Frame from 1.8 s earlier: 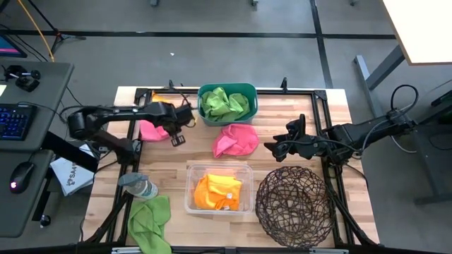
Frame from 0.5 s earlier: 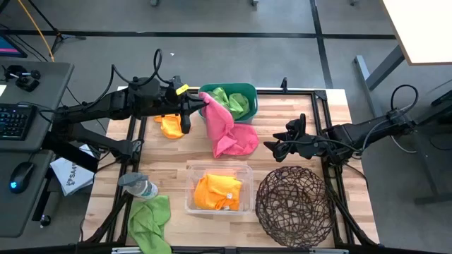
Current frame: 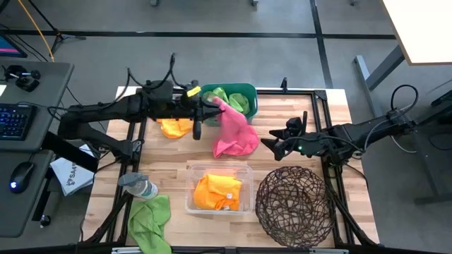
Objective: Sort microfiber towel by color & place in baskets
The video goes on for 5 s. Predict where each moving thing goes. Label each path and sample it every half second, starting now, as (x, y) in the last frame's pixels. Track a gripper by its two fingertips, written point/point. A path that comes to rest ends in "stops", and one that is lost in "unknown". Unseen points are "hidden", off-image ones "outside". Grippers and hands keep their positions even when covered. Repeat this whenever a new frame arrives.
pink microfiber towel: (232, 123) (245, 132) (252, 137) (254, 140) (269, 155) (287, 191) (294, 217) (298, 217) stops
robot's left gripper: (225, 109)/(225, 109) (246, 125)/(246, 125) (253, 130)/(253, 130) (253, 130)/(253, 131) (220, 120)/(221, 130) (209, 122)/(211, 130) (209, 120)/(211, 128) (209, 120)/(211, 128) (209, 120)/(211, 128) (209, 120)/(211, 128) (202, 114)/(203, 123)
robot's right gripper: (261, 140)/(269, 133) (265, 144)/(268, 133) (256, 145)/(261, 129) (249, 139)/(251, 135) (271, 136)/(271, 136) (282, 196)/(282, 196) (286, 211)/(287, 211) (295, 222)/(298, 216) (290, 205)/(293, 200) (251, 149)/(256, 143) (242, 146)/(246, 137)

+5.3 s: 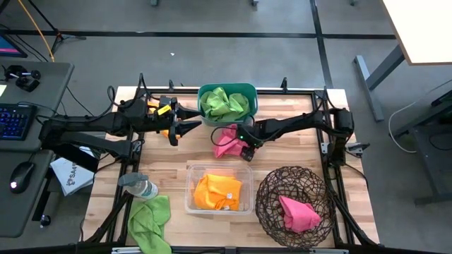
pink microfiber towel: (234, 141) (252, 148) (280, 177) (282, 212) (285, 205) (286, 205) stops
orange microfiber towel: (170, 119) (170, 119) (170, 119) (170, 119) (170, 119) (170, 119) (170, 119) (171, 119) (173, 120) (176, 120) (189, 119)
robot's left gripper: (201, 114)/(202, 122) (201, 114)/(202, 122) (201, 112)/(202, 121) (199, 105)/(199, 114) (196, 103)/(195, 112) (197, 106)/(195, 115) (198, 112)/(203, 119) (169, 120)/(177, 123) (165, 120)/(173, 121) (173, 124)/(173, 124) (178, 102)/(178, 102)
robot's right gripper: (245, 150)/(250, 142) (270, 150)/(270, 150) (289, 179)/(289, 179) (303, 207)/(303, 207) (298, 195)/(298, 195) (302, 211)/(307, 201) (290, 182)/(299, 170) (285, 168)/(295, 158) (284, 170)/(294, 160) (281, 173)/(291, 163) (276, 169)/(286, 158)

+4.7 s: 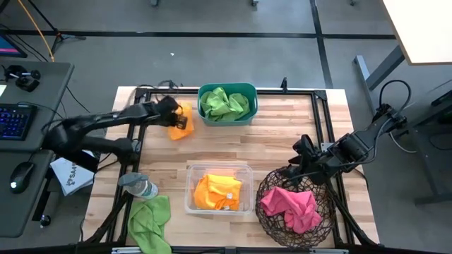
orange microfiber towel: (179, 120) (196, 118) (216, 163) (223, 189) stops
green microfiber towel: (150, 224) (150, 224) (150, 224) (150, 224) (150, 224) (150, 224) (150, 224) (154, 226) (189, 193) (216, 151) (224, 120)
robot's left gripper: (176, 120)/(177, 120) (186, 109)/(186, 109) (209, 195)/(209, 195) (215, 197)/(215, 198) (218, 182)/(218, 192) (165, 227)/(160, 240) (154, 225)/(149, 236) (154, 227)/(151, 232) (171, 217)/(171, 217) (224, 82)/(224, 82) (235, 81)/(235, 81)
robot's right gripper: (279, 172)/(289, 162) (276, 166)/(285, 155) (276, 166)/(285, 154) (277, 169)/(285, 155) (277, 169)/(284, 155) (277, 169)/(284, 154) (276, 167)/(284, 153) (276, 167)/(285, 154) (276, 167)/(285, 154) (273, 159)/(283, 147) (270, 148)/(282, 139)

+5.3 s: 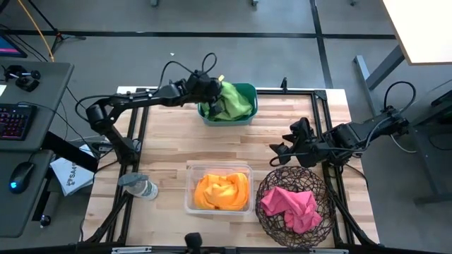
robot's left gripper: (223, 94)/(223, 94) (223, 97)/(223, 97) (222, 100)/(224, 103) (217, 90)/(222, 96) (211, 112)/(213, 120) (190, 121)/(190, 125) (186, 135)/(186, 135) stops
robot's right gripper: (270, 145)/(282, 138) (268, 140)/(281, 134) (268, 138)/(280, 132) (269, 134)/(282, 129) (268, 134)/(281, 128) (267, 144)/(276, 137) (279, 157)/(280, 156) (276, 154)/(276, 154) (272, 132)/(272, 132) (280, 140)/(280, 140) (287, 138)/(287, 138)

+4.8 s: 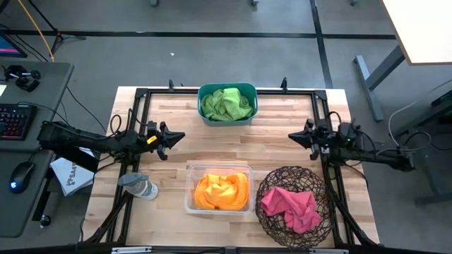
robot's left gripper: (185, 135)/(185, 135) (185, 136)/(185, 136) (185, 136)/(185, 136) (185, 136)/(185, 136) (177, 133)/(177, 133) (177, 148)/(177, 148) stops

